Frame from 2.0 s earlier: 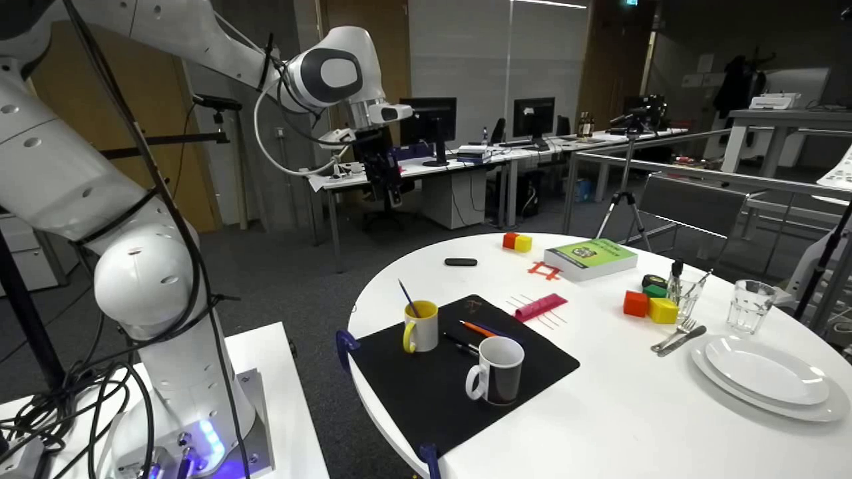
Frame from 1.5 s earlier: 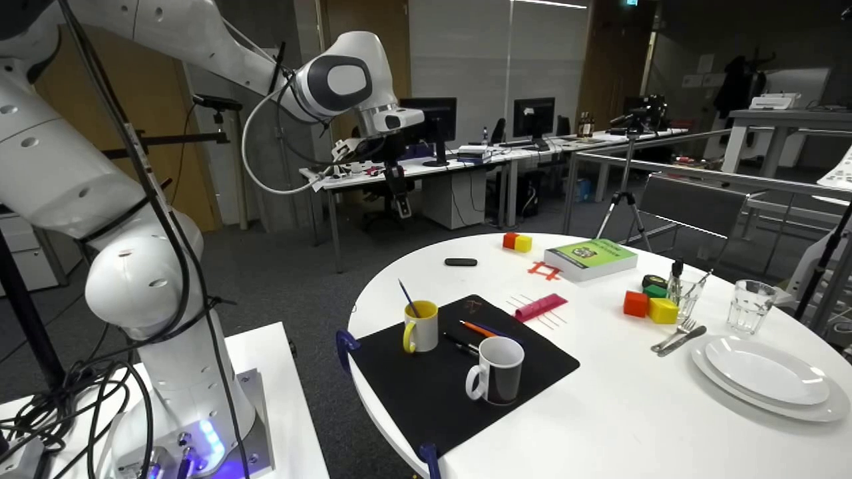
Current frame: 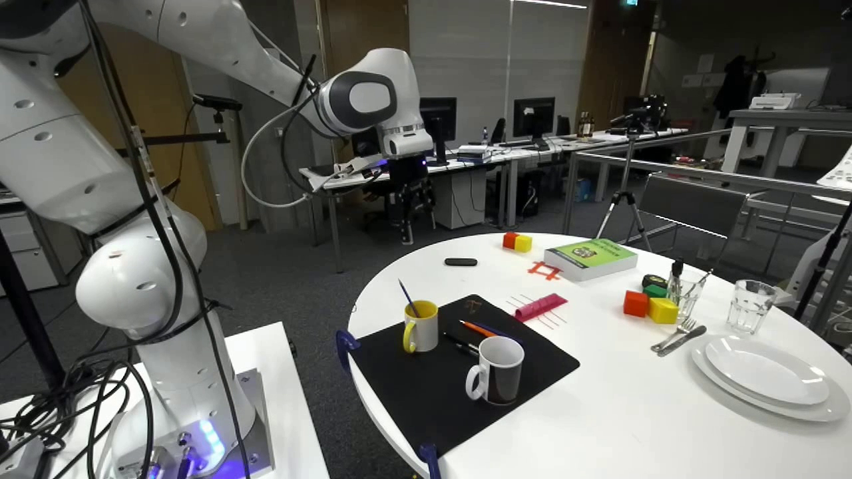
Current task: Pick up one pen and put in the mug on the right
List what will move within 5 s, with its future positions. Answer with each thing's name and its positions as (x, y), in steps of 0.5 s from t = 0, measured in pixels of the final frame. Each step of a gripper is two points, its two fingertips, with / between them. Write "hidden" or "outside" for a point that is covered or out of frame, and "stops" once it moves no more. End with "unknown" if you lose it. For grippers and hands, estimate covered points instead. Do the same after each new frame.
gripper: (412, 243)/(432, 230) (438, 260)/(459, 242) (451, 279)/(471, 261) (462, 299)/(482, 281) (463, 302)/(482, 285) (471, 304)/(488, 285) (472, 313)/(487, 292) (465, 319)/(481, 298) (468, 329)/(482, 309) (474, 337)/(487, 316) (476, 341)/(489, 321)

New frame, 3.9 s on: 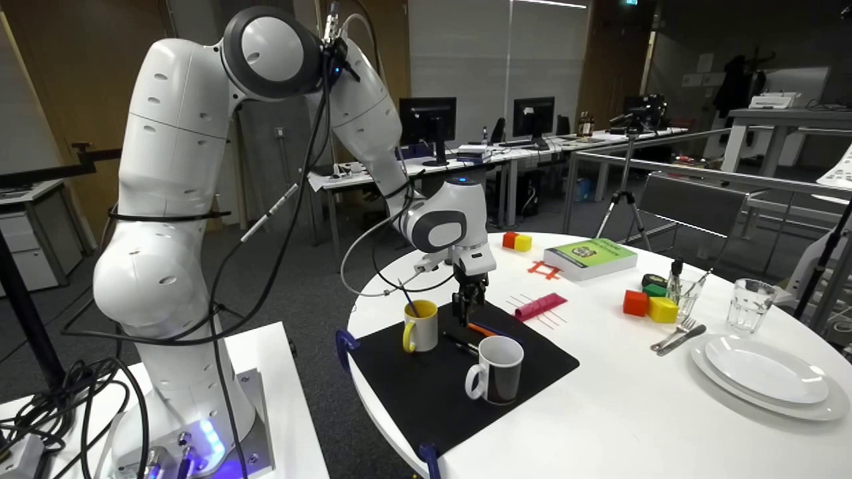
gripper: (467, 326)/(481, 305) (472, 335)/(486, 315) (476, 340)/(489, 320) (476, 340)/(488, 320) stops

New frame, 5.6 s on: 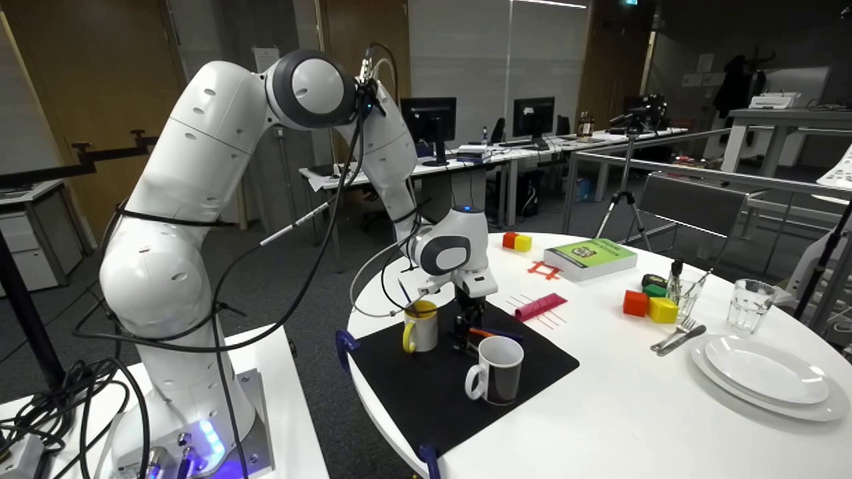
gripper: (466, 347)/(479, 327) (470, 347)/(481, 326) (473, 345)/(480, 323) (482, 332)/(486, 309) (485, 323)/(492, 301) (473, 302)/(485, 286) (468, 299)/(484, 285) (468, 304)/(482, 289) (466, 322)/(482, 305) (455, 335)/(474, 316) (455, 336)/(474, 318)

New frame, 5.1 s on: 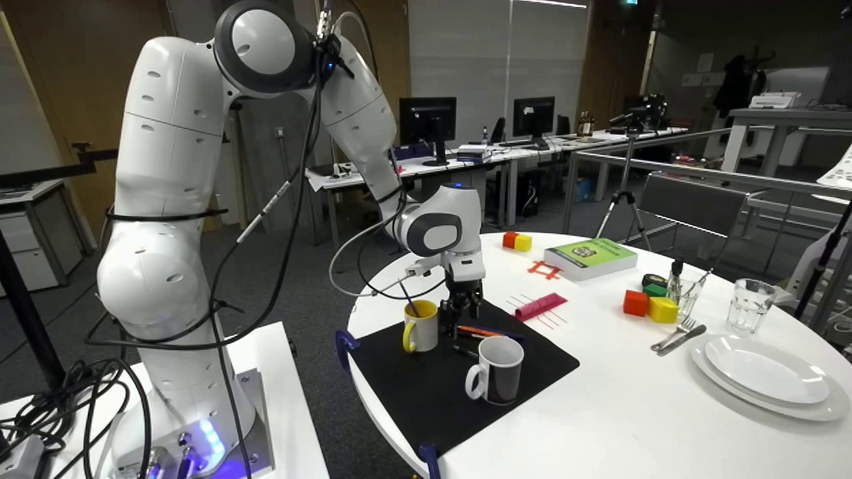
black pen: (475, 355) (475, 355) (475, 355) (475, 355) (475, 355) (475, 355) (475, 355) (479, 350) (492, 342) (504, 330) (514, 317)
gripper: (455, 337)/(474, 319) (450, 353)/(470, 335) (461, 357)/(481, 338) (466, 364)/(486, 345) (472, 371)/(490, 352) (483, 366)/(491, 357) (487, 363)/(490, 360) (489, 356)/(492, 352) (496, 348)/(498, 344) (514, 337)/(515, 333) (522, 321)/(524, 316)

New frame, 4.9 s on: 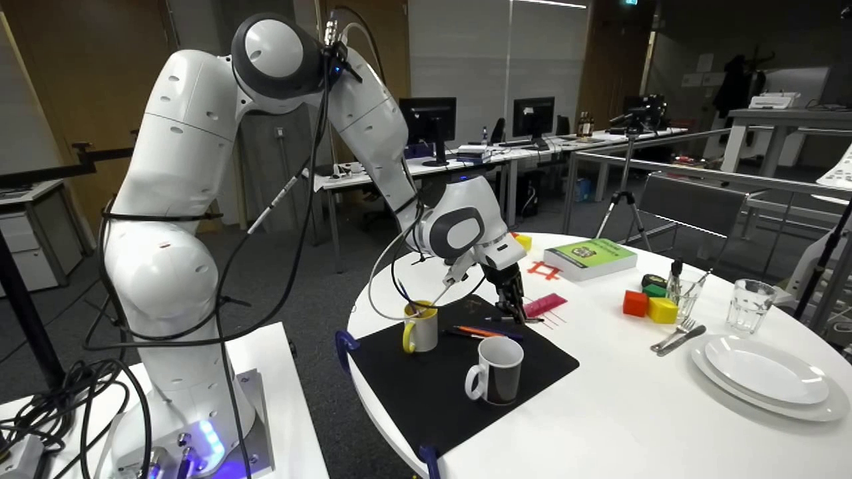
black pen: (514, 319) (513, 305) (523, 284) (522, 276) (519, 284) (518, 303) (518, 317) (518, 328) (519, 337) (521, 342) (522, 348)
gripper: (522, 322)/(524, 318) (521, 306)/(522, 302) (532, 282)/(533, 277) (529, 276)/(530, 271) (525, 283)/(526, 279) (525, 302)/(527, 299) (528, 313)/(530, 309) (526, 324)/(528, 321) (524, 336)/(526, 333) (533, 343)/(535, 340) (534, 350)/(536, 347)

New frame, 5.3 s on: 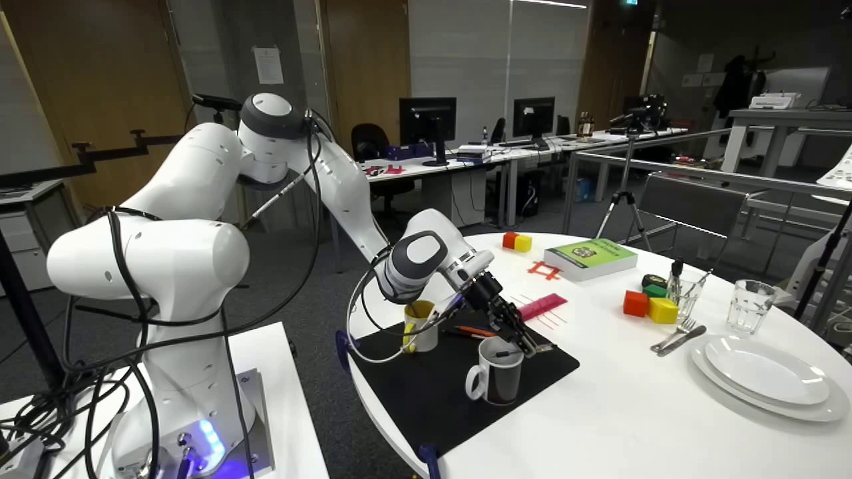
black pen: (523, 351) (510, 356) (499, 361) stops
gripper: (533, 352)/(534, 349) (529, 356)/(534, 344) (525, 349)/(533, 331) (523, 329)/(532, 308) (516, 312)/(523, 291) (499, 295)/(505, 276) (484, 283)/(486, 267) (483, 271)/(480, 259) (490, 257)/(481, 246) (482, 236)/(468, 225) (468, 224)/(451, 212)

